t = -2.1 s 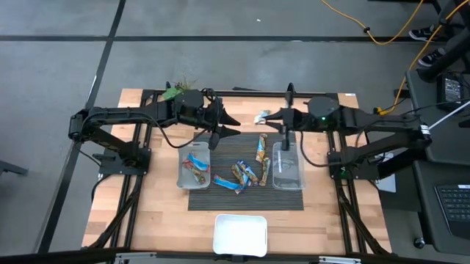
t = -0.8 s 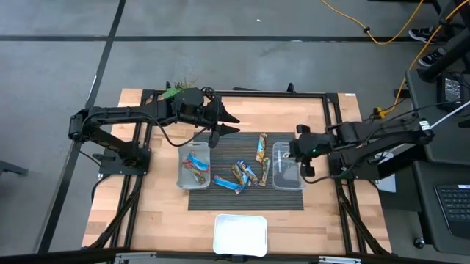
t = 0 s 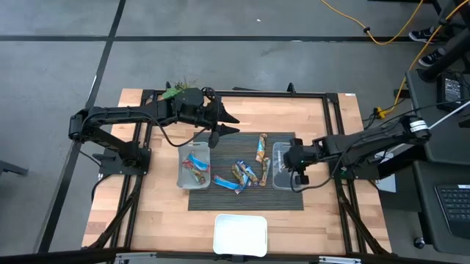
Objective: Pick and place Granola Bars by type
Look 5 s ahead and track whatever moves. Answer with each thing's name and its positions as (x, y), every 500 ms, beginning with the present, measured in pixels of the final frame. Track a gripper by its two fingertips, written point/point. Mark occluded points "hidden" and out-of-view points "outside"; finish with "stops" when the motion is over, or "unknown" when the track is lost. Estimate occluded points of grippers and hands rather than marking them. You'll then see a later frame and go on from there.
robot's left gripper: (240, 123)/(240, 130) (240, 122)/(240, 130) (239, 123)/(239, 131) (239, 123)/(239, 131) (235, 115)/(235, 123) (229, 106)/(230, 114) stops
robot's right gripper: (286, 166)/(286, 165) (284, 169)/(284, 164) (274, 153)/(273, 142) (269, 146)/(264, 134) (265, 145)/(259, 137) (264, 149)/(257, 141) (264, 147)/(257, 140) (267, 142)/(258, 136) stops

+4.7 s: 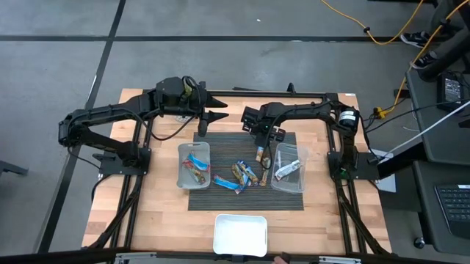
orange and teal granola bar: (261, 148) (261, 148) (254, 143) (249, 137) (253, 128) (256, 120) (281, 122) (285, 132) (294, 142) (286, 162) (289, 166)
robot's left gripper: (228, 106)/(229, 114) (228, 106)/(229, 114) (228, 106)/(229, 114) (227, 107)/(228, 115) (219, 102)/(220, 110) (218, 104)/(219, 112) (218, 104)/(219, 112) (218, 104)/(219, 112) (217, 105)/(219, 113) stops
robot's right gripper: (265, 138)/(258, 136) (267, 140)/(261, 138) (265, 138)/(264, 138) (254, 130)/(254, 130) (264, 132)/(264, 132) (270, 122)/(270, 122) (295, 129)/(295, 129) (296, 142)/(296, 141) (301, 153)/(301, 153) (296, 174)/(296, 174) (300, 178)/(300, 177)

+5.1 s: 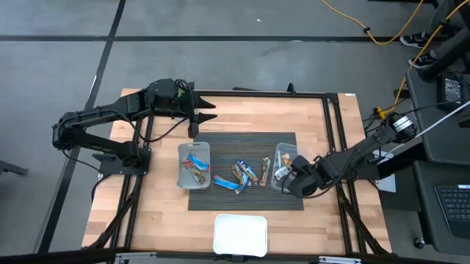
brown granola bar with white back: (264, 172) (264, 172) (264, 172) (264, 172) (264, 172) (264, 172) (264, 172) (265, 172) (267, 172) (266, 170) (268, 157)
robot's left gripper: (216, 107)/(217, 115) (216, 107)/(217, 115) (226, 123)/(225, 131) (245, 141)/(245, 149) (252, 144)/(253, 153) (261, 150)/(262, 160) (263, 157)/(264, 166) (265, 161)/(267, 170) (264, 164)/(266, 172) (264, 168)/(264, 169) (264, 152)/(264, 152)
robot's right gripper: (299, 177)/(300, 177) (297, 178)/(300, 176) (295, 159)/(300, 154) (302, 139)/(307, 133) (305, 130)/(310, 124) stops

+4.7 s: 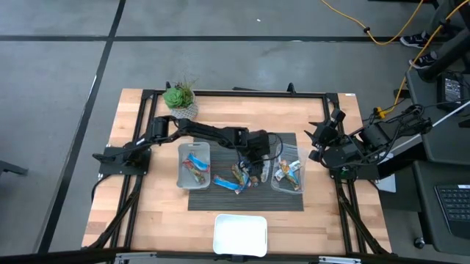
brown granola bar with white back: (266, 169) (270, 150) (274, 131) (274, 124) (274, 120) (273, 120) (272, 121) (279, 127) (290, 136) (302, 146) (297, 160)
robot's left gripper: (263, 163)/(263, 164) (266, 144)/(267, 145) (273, 120)/(273, 121) (273, 118)/(273, 118) (275, 113)/(275, 114) (272, 114)/(272, 115) (271, 115)/(271, 116) (261, 104)/(260, 114) (238, 87)/(241, 97) stops
robot's right gripper: (306, 130)/(310, 123) (310, 130)/(315, 123) (304, 132)/(308, 126) (290, 131)/(295, 121) (273, 134)/(276, 121) (267, 133)/(268, 129) (269, 132)/(269, 131) (270, 134)/(270, 133) (288, 137)/(288, 136) (303, 152)/(303, 151) (294, 166)/(294, 165)

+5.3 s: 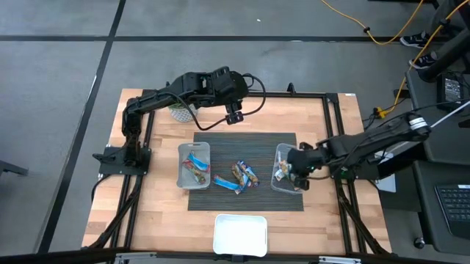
blue and brown granola bar: (248, 172) (248, 172) (248, 172) (248, 172) (248, 172) (248, 172) (249, 172) (249, 172) (253, 169) (265, 154) (253, 179)
robot's left gripper: (239, 90)/(241, 100) (240, 92)/(242, 102) (240, 92)/(243, 101) (240, 94)/(242, 103) (239, 133)/(238, 141) (245, 159)/(240, 165) (252, 160)/(246, 170) (251, 165)/(245, 174) (253, 167)/(251, 169) (260, 153)/(260, 154) (250, 165)/(250, 165)
robot's right gripper: (291, 172)/(291, 171) (292, 177)/(292, 176) (286, 171)/(287, 164) (288, 159)/(292, 148) (294, 139)/(300, 129) (295, 137)/(301, 126) (295, 137)/(301, 126) (295, 138)/(300, 126) (296, 138)/(300, 126) (295, 137)/(299, 125) (293, 132)/(298, 120)

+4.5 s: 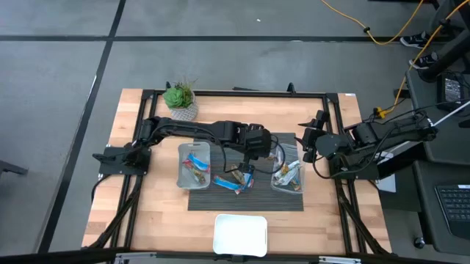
blue and brown granola bar: (265, 154) (253, 179) (241, 204) (228, 229) (244, 227) (249, 230) (248, 234) hidden hidden hidden hidden
robot's left gripper: (260, 153)/(260, 154) (250, 165)/(250, 165) (231, 203)/(231, 203) (220, 224)/(220, 225) (234, 227)/(234, 227) (249, 229)/(249, 229) (246, 236)/(246, 236) (242, 236)/(242, 236) (238, 235)/(238, 237) (240, 230)/(241, 240) (247, 217)/(250, 227)

